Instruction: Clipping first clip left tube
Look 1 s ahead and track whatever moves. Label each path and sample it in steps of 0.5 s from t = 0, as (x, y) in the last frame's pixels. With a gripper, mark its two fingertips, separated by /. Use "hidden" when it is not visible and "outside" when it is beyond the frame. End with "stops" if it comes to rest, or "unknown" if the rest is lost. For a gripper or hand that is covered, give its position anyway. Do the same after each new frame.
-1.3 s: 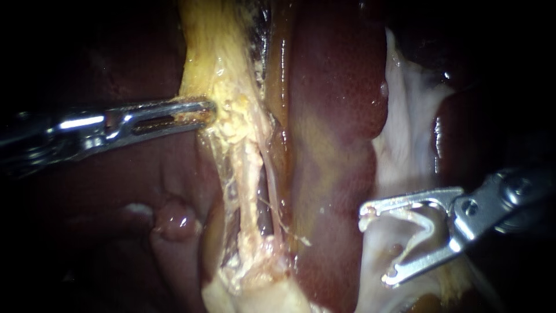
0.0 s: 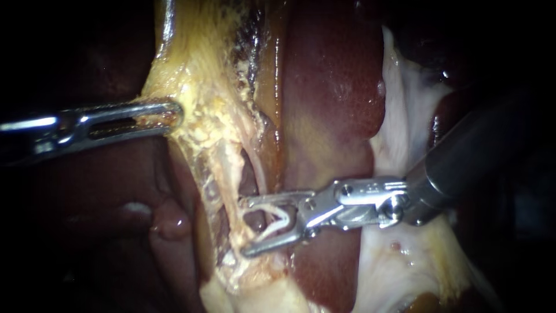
white surgical clip: (265, 224) (257, 220) (242, 256)
right gripper: (239, 203)/(244, 252) (231, 199)/(236, 247) (213, 239)/(224, 282)

